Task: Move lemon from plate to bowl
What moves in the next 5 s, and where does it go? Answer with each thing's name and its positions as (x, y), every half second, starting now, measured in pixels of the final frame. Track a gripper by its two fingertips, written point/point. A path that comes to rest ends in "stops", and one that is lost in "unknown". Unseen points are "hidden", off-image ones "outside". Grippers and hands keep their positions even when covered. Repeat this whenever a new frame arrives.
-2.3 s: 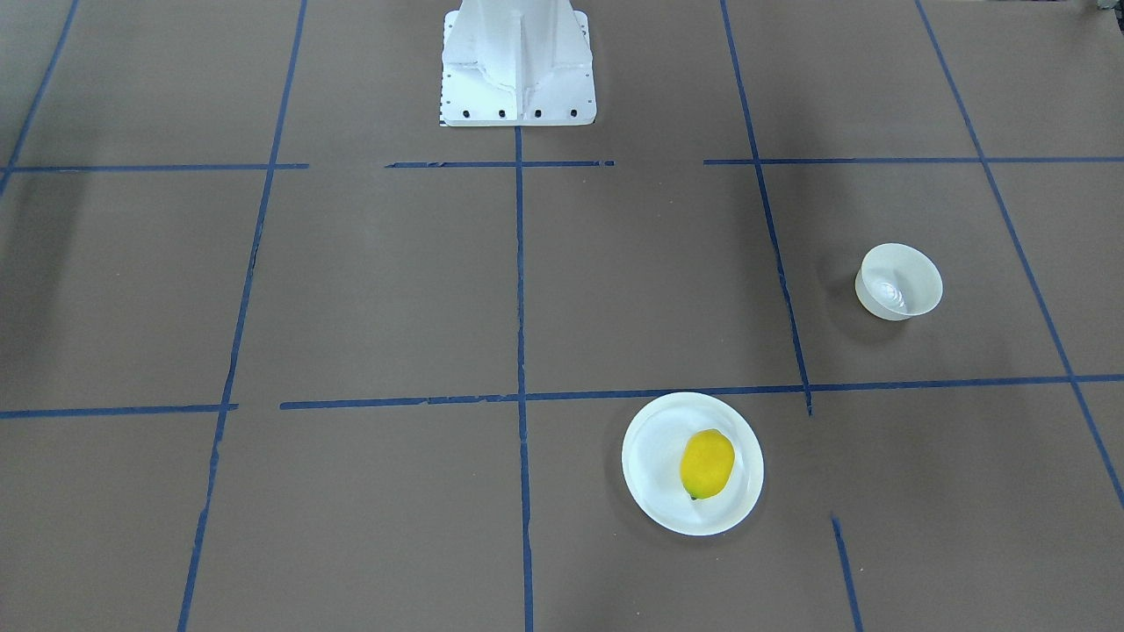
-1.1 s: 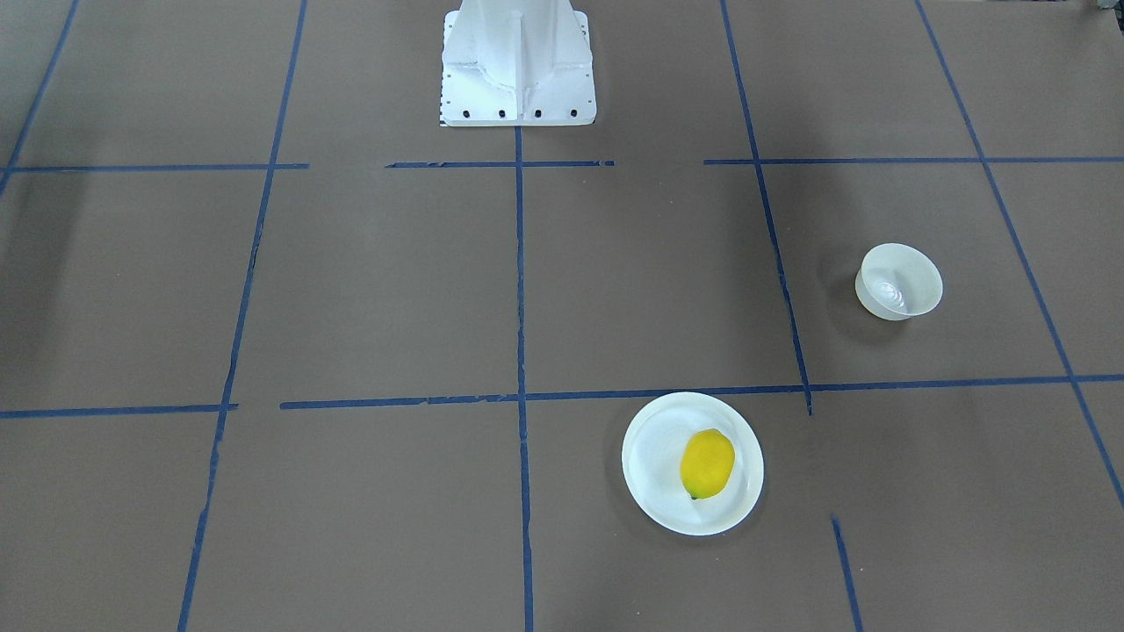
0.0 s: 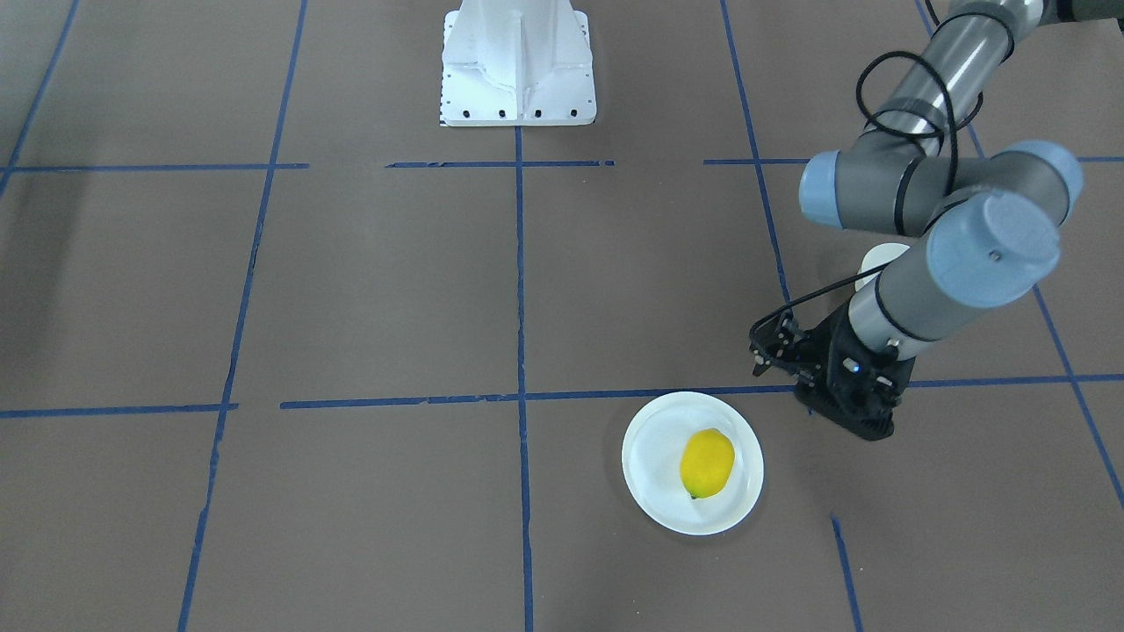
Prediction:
yellow lemon: (706, 463) (706, 463) (706, 463) (706, 463) (705, 464) (702, 465) (738, 422) (805, 345) (871, 268) (889, 261) (898, 267)
black robot gripper: (760, 370)/(831, 414) (705, 442)/(774, 484) (692, 448)/(758, 488) (682, 449)/(746, 486) (675, 450)/(735, 484) (677, 453)/(728, 481) (715, 412)/(763, 434) (782, 335)/(830, 354) (849, 259)/(898, 274) (866, 252)/(916, 267) (874, 257)/(925, 274)

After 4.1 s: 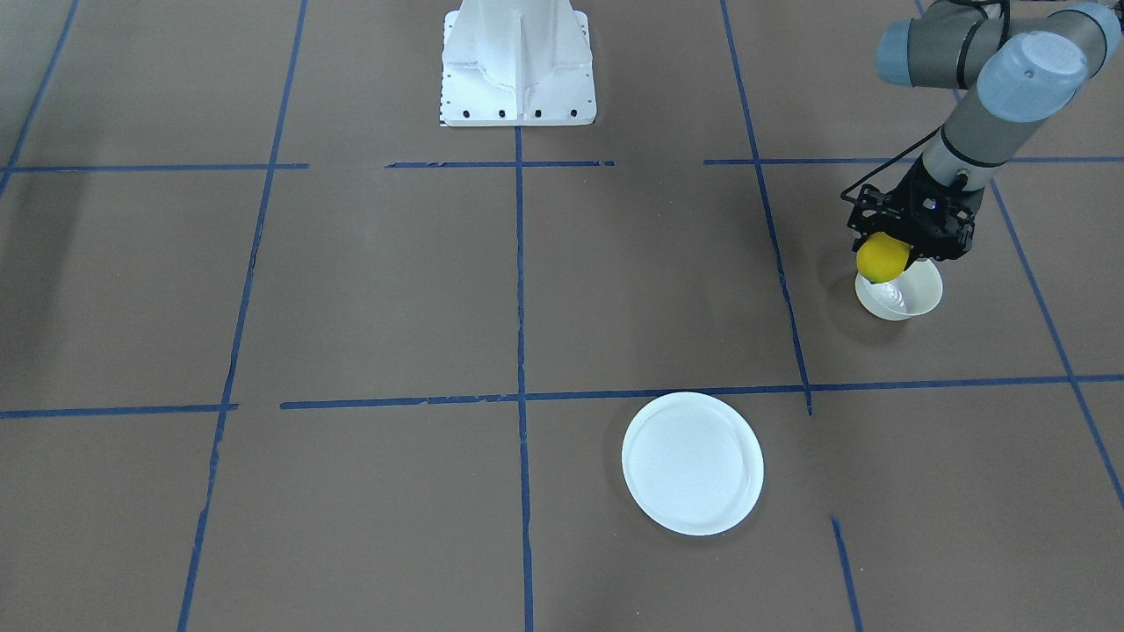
yellow lemon: (882, 256) (891, 262) (900, 268) stops
black robot gripper: (859, 248)/(908, 262) (867, 253)/(917, 268) (876, 258)/(926, 275) (892, 257)/(945, 276) (927, 243)/(989, 263) (963, 228)/(1033, 250) outside outside outside outside outside

